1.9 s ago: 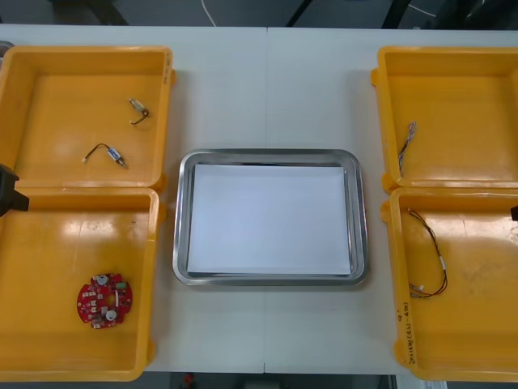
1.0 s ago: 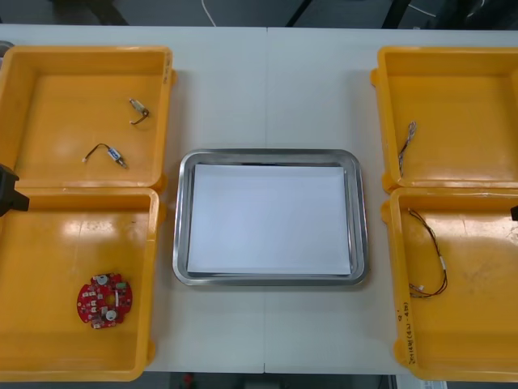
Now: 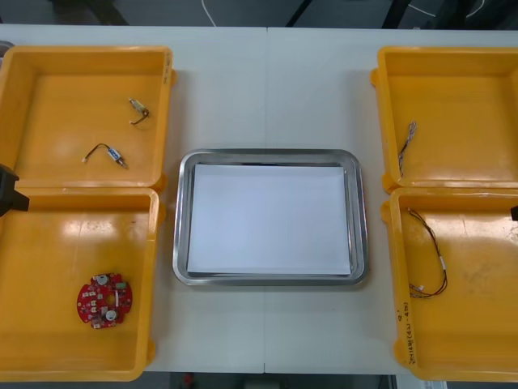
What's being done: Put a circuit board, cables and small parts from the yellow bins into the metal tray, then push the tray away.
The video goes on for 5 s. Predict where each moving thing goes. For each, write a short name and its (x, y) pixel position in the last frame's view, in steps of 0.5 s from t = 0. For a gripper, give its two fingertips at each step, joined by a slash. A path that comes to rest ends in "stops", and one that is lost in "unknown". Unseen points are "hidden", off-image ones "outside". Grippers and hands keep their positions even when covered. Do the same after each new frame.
left gripper: (28, 199)/(28, 211) (28, 199)/(28, 211) (28, 199)/(28, 211) (28, 207)/(26, 218) (29, 233)/(25, 244) (38, 245)/(33, 255) (41, 249)/(34, 260) (63, 256)/(57, 267) (80, 272)/(72, 281) (98, 282)/(87, 292) (104, 279)/(92, 292)
right gripper: (511, 208)/(512, 220) (511, 208)/(512, 220) (511, 208)/(512, 220) (511, 208)/(512, 220) (511, 212)/(513, 224) (505, 224)/(507, 236) (479, 243)/(480, 255) (465, 265)/(470, 276) (455, 270)/(465, 279) (444, 271)/(458, 276) (437, 269)/(453, 273)

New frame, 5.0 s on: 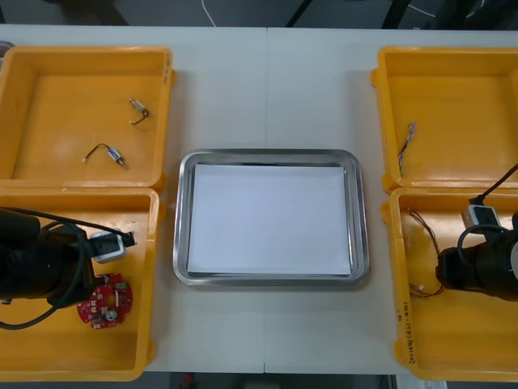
red round circuit board: (104, 301) (104, 301) (104, 291) (103, 281) (99, 272) (83, 265) (96, 249) (142, 236) (178, 238) (209, 242) (216, 243)
long red and black cable: (432, 258) (432, 258) (432, 258) (432, 258) (435, 258) (448, 257) (482, 241) (494, 227) (478, 200) (458, 168) (454, 162)
left gripper: (104, 279)/(92, 292) (105, 280)/(96, 293) (105, 271)/(96, 282) (104, 262)/(97, 271) (100, 253)/(94, 260) (83, 245)/(77, 252) (92, 232)/(86, 238) (137, 222)/(131, 228) (172, 224)/(166, 230) (203, 229)/(197, 235) (210, 230)/(204, 236)
right gripper: (437, 269)/(453, 273) (434, 266)/(452, 270) (436, 266)/(449, 269) (438, 266)/(447, 269) (443, 266)/(448, 267) (458, 261)/(464, 263) (494, 245)/(499, 248) (507, 230)/(511, 238) (493, 198)/(498, 207) (475, 162)/(480, 170) (471, 155)/(476, 163)

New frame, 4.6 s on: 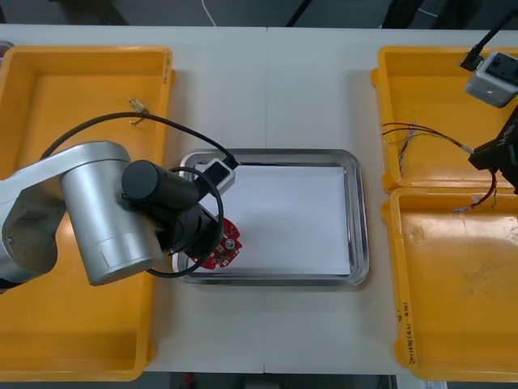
long red and black cable: (454, 162) (454, 162) (453, 163) (453, 163) (452, 164) (431, 174) (398, 189) (346, 212) (316, 230) (301, 242) (304, 240)
left gripper: (209, 230)/(203, 236) (210, 230)/(204, 236) (212, 230)/(205, 237) (216, 228)/(204, 240) (203, 209)/(186, 227) (163, 172)/(144, 191) (115, 128)/(95, 147) (99, 115)/(74, 131) (109, 116)/(83, 134) (119, 135)/(95, 150) (121, 145)/(100, 156)
right gripper: (471, 155)/(477, 163) (470, 155)/(476, 164) (470, 156)/(475, 164) (469, 156)/(475, 165) (468, 157)/(474, 165) (448, 166)/(453, 174) (415, 180)/(418, 186) (363, 202)/(364, 209) (328, 220)/(328, 226) (311, 233)/(311, 239) (313, 229)/(313, 239)

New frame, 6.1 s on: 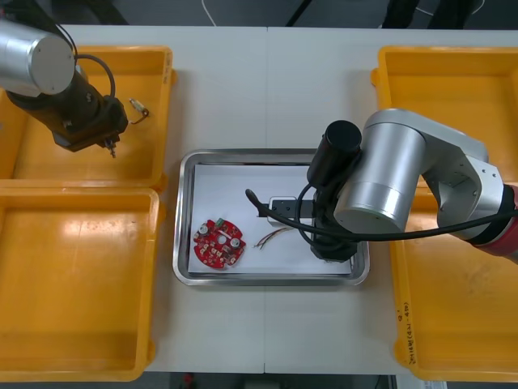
small blue and silver solenoid with lead: (104, 141) (111, 132) (133, 125) (185, 164) hidden hidden hidden hidden (210, 183) stops
left gripper: (113, 140)/(104, 145) (120, 132)/(111, 136) (142, 126)/(132, 129) (192, 165)/(182, 164) (213, 182)/(204, 178) (216, 183)/(202, 178) (219, 184)/(200, 178) (213, 178)/(188, 172) (173, 142)/(141, 146) (146, 110)/(116, 123) (136, 94)/(110, 111)
right gripper: (317, 217)/(317, 240) (331, 190)/(328, 210) (363, 142)/(370, 154) (431, 92)/(444, 102) (495, 77)/(502, 88) (477, 90)/(494, 99) (459, 103)/(486, 109) (441, 112)/(475, 117) (428, 109)/(460, 114) (422, 109)/(453, 114) (417, 114)/(448, 119)

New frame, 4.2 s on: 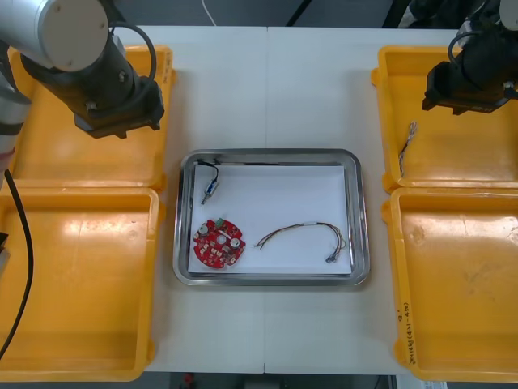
small metal motor with lead: hidden (139, 110) (139, 110) (139, 110) (139, 110) (139, 110) (139, 110) (138, 110) (135, 106) (131, 103) (122, 89)
left gripper: (156, 128)/(124, 137) (139, 97)/(110, 113) (135, 91)/(110, 110) (134, 88)/(112, 108) (145, 95)/(123, 113) (146, 99)/(125, 117) (148, 101)/(128, 120) (149, 103)/(129, 121) (145, 101)/(129, 115) (140, 99)/(128, 110) (132, 87)/(121, 95)
right gripper: (425, 109)/(456, 113) (419, 109)/(450, 114) (416, 117)/(446, 122) (413, 122)/(442, 128) (411, 123)/(438, 131) (409, 128)/(433, 135) (409, 130)/(428, 137) (408, 121)/(433, 129) (410, 124)/(428, 130) (412, 127)/(422, 131) (416, 129)/(422, 131)

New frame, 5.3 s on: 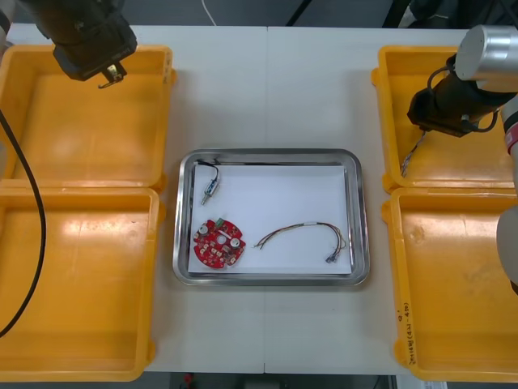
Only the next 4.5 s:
small metal motor with lead: (112, 73) (131, 75) (176, 100) (195, 119) (192, 116) (187, 109) (186, 109) (186, 107) (185, 105) (184, 104)
short twisted multicolour cable: (415, 148) (438, 146) (453, 137) (453, 139) (448, 141) stops
left gripper: (123, 71)/(110, 79) (142, 73)/(129, 79) (186, 97)/(173, 103) (205, 116)/(192, 122) (202, 111)/(188, 118) (197, 104)/(184, 111) (197, 103)/(183, 111) (196, 102)/(182, 109) stops
right gripper: (422, 128)/(427, 130) (455, 118)/(461, 121) (472, 108)/(479, 111) (471, 108)/(488, 113) (467, 106)/(496, 117) (469, 105)/(498, 120) (450, 108)/(474, 128) (439, 118)/(461, 138) (436, 128)/(458, 148) (433, 136)/(452, 154)

